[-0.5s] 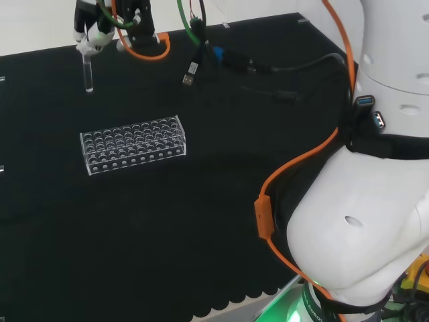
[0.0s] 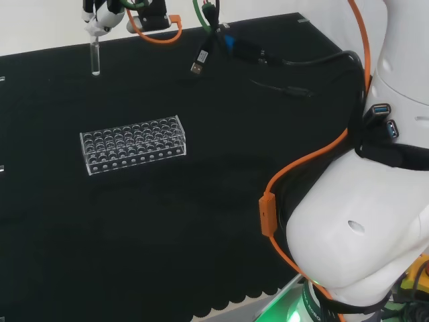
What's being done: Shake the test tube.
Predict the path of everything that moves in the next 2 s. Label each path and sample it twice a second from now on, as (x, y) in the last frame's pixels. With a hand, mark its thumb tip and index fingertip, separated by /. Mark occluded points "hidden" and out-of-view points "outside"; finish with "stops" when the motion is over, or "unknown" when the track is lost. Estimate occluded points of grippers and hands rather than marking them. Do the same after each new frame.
clear test tube: (95, 50) (122, 52) (101, 61) (87, 75) (136, 66)
five-fingered robot hand: (92, 32)/(94, 27) (119, 33)/(121, 29) (98, 41)/(100, 37) (83, 56)/(86, 50) (131, 48)/(134, 43)

